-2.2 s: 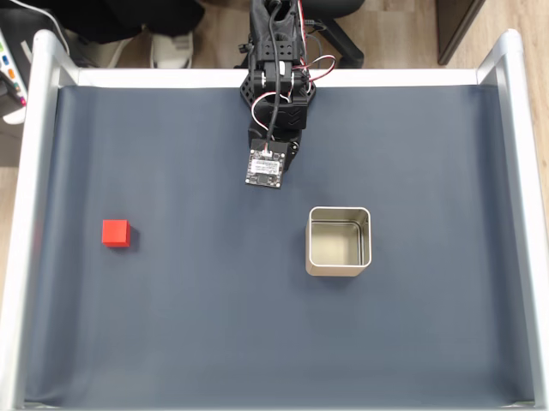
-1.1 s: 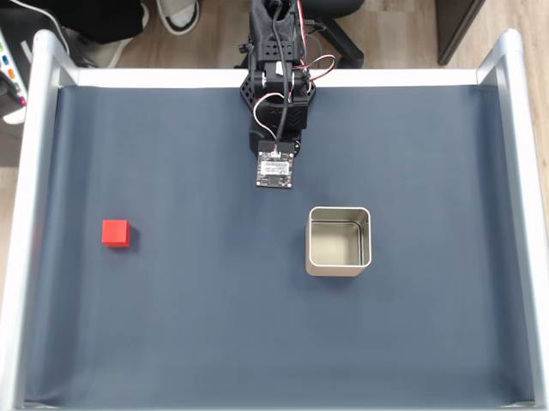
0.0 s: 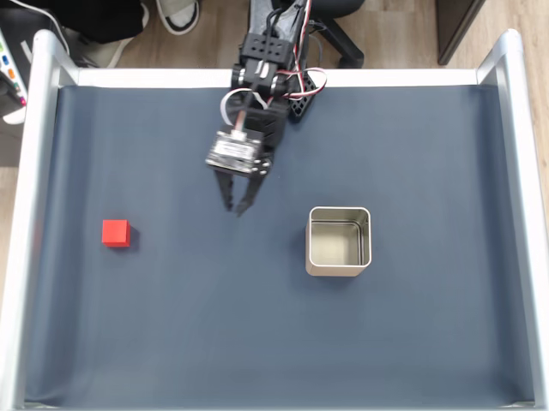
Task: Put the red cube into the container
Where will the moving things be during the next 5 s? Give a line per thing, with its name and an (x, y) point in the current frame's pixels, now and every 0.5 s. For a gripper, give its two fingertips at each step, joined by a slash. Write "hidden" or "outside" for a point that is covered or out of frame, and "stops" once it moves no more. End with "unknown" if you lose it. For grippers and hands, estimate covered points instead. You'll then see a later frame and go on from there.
red cube: (116, 233) (116, 233) (116, 233) (116, 233) (116, 233) (116, 233) (114, 233) (117, 235) (172, 235) (292, 228) hidden
gripper: (232, 213)/(232, 213) (156, 200)/(160, 204) (116, 189)/(122, 222) (117, 203)/(118, 240) (116, 216)/(115, 252) (127, 223)/(128, 257) (123, 226)/(125, 243) (121, 226)/(123, 239) (163, 232)/(174, 243) (278, 223)/(295, 226) (326, 220)/(344, 219)

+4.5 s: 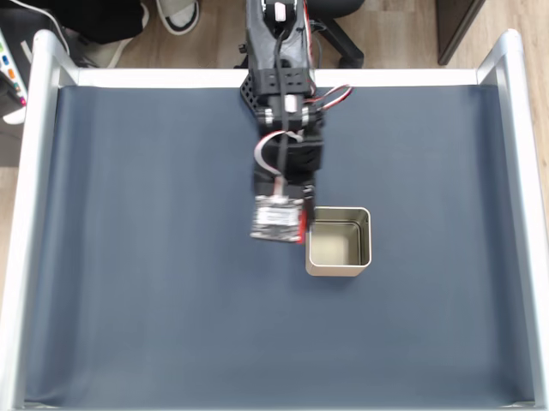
red cube: (292, 228) hidden hidden hidden hidden hidden (336, 246) (326, 247) stops
gripper: (278, 223)/(295, 226) (326, 220)/(344, 219) (329, 234)/(346, 234) (327, 232)/(344, 232) (326, 230)/(344, 230) (331, 229)/(351, 228) (328, 231)/(360, 227) (325, 233)/(358, 230) (328, 242)/(331, 241) (286, 232)/(286, 232) (269, 206)/(269, 206)

